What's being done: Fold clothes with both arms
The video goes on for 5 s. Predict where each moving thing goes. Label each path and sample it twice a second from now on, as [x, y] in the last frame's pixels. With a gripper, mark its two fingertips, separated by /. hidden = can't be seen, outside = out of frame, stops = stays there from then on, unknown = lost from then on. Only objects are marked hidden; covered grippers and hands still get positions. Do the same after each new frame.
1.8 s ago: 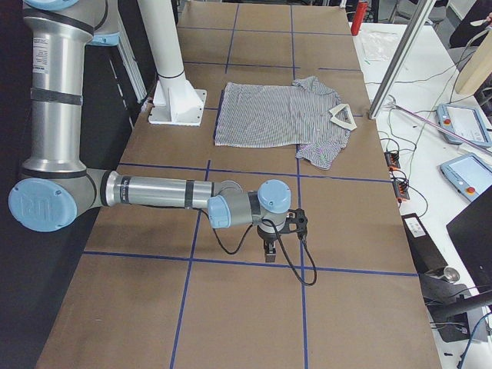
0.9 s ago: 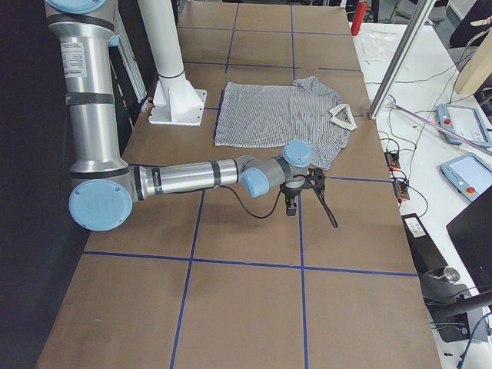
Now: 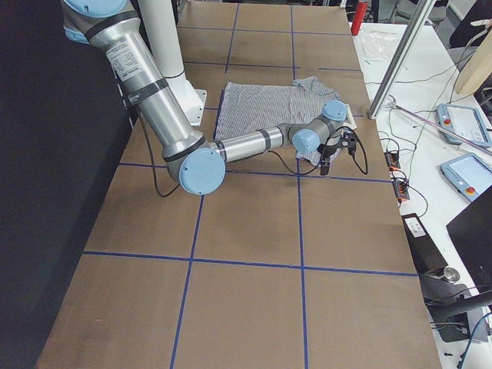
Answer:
robot's left gripper: outside/[269, 0] outside outside outside outside outside outside [276, 0]/[273, 2] [293, 22]/[292, 25] [306, 53]/[308, 60] [312, 72]/[313, 79]
robot's right gripper: [322, 159]/[322, 175] [329, 161]/[327, 175] [327, 161]/[326, 173] [326, 165]/[326, 170] [326, 148]/[326, 149] [324, 130]/[324, 130] [329, 126]/[329, 127] [324, 113]/[322, 125] [306, 107]/[303, 123] [288, 111]/[284, 129] [285, 113]/[282, 131]

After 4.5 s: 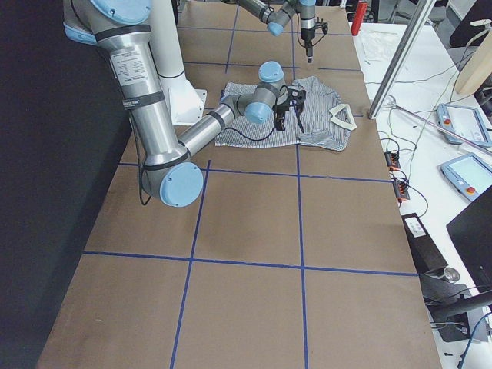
robot's left gripper: [307, 55]/[309, 62] [312, 73]/[313, 79] [312, 76]/[313, 81] stops

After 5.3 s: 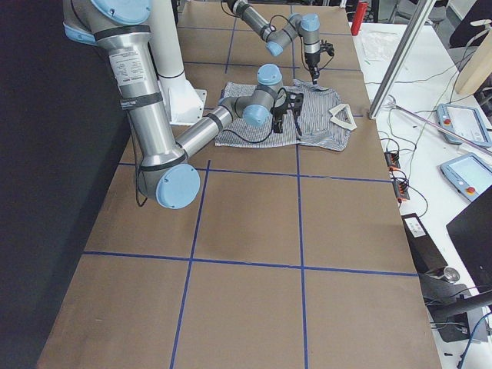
robot's left gripper: [315, 84]/[315, 85] [317, 90]/[318, 90] [318, 93]/[318, 93] [311, 88]/[313, 92] [289, 80]/[290, 83] [279, 77]/[280, 81] [279, 77]/[281, 81] [279, 76]/[281, 81] [280, 76]/[282, 80] [270, 76]/[272, 80] [235, 83]/[238, 88]
robot's right gripper: [285, 115]/[281, 132] [285, 114]/[281, 132] [285, 114]/[281, 131] [276, 107]/[270, 124] [242, 105]/[232, 118] [225, 125]/[216, 134] [221, 138]/[213, 145] [218, 142]/[211, 148] [214, 145]/[214, 145] [214, 140]/[213, 141] [214, 140]/[213, 140]

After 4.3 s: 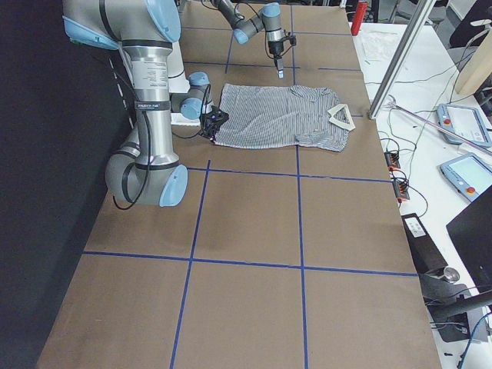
striped polo shirt: [283, 117] [283, 117] [283, 117] [283, 116] [282, 116] [284, 115] [287, 115] [291, 115] [296, 115] [301, 115] [303, 116]
robot's left gripper: [279, 75]/[281, 79] [249, 80]/[252, 85] [229, 83]/[233, 89] [226, 83]/[229, 89] [227, 86]/[227, 86] [219, 77]/[219, 78] [223, 65]/[223, 65] [261, 67]/[262, 68] [293, 72]/[293, 72] [310, 75]/[311, 75] [314, 78]/[314, 78]
robot's right gripper: [214, 143]/[214, 143] [214, 140]/[213, 140] [214, 140]/[213, 140] [214, 140]/[213, 140] [214, 140]/[213, 140] [212, 137]/[212, 137] [225, 122]/[224, 123] [266, 123]/[266, 123] [304, 130]/[303, 131] [324, 136]/[324, 137] [328, 136]/[327, 136]

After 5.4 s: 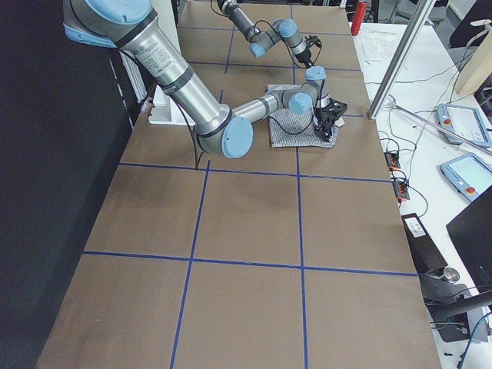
striped polo shirt: [304, 116] [304, 116] [304, 116] [304, 116] [304, 116] [302, 118] [299, 120] [293, 123] [268, 134] [252, 140] [246, 141]
robot's left gripper: [316, 77]/[316, 77] [315, 75]/[316, 77] [314, 74]/[315, 75] [310, 72]/[312, 73] [310, 72]/[311, 73] [310, 71]/[312, 73] [310, 70]/[311, 71] [309, 69]/[310, 70] [301, 70]/[303, 71] [277, 79]/[278, 80] [255, 88]/[256, 89]
robot's right gripper: [329, 136]/[328, 137] [338, 132]/[331, 140] [325, 125]/[314, 138] [289, 131]/[278, 142] [281, 139]/[272, 147] [278, 143]/[273, 147] [275, 144]/[275, 145] [264, 151]/[264, 151] [227, 154]/[227, 154] [194, 146]/[194, 146] [184, 143]/[180, 146]

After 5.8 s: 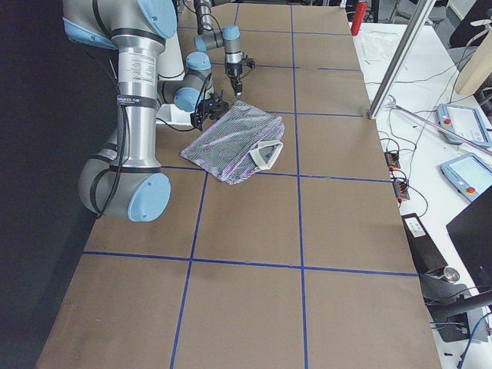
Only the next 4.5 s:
striped polo shirt: [235, 142] [235, 142] [235, 142] [235, 142] [235, 142] [248, 132] [264, 118] [280, 105] [284, 103] [285, 103]
robot's left gripper: [237, 98]/[239, 100] [236, 100]/[238, 102] [236, 101]/[238, 103] [237, 102]/[238, 104] [241, 101]/[241, 101] [258, 94]/[258, 94] [289, 84]/[289, 84] [319, 82]/[319, 82] [325, 79]/[326, 81] [315, 71]/[315, 72]
robot's right gripper: [217, 120]/[201, 130] [224, 123]/[208, 133] [224, 124]/[209, 134] [224, 124]/[208, 135] [224, 125]/[208, 136] [224, 125]/[208, 136] [226, 125]/[211, 136] [233, 124]/[217, 134] [248, 116]/[233, 127] [258, 99]/[248, 111]

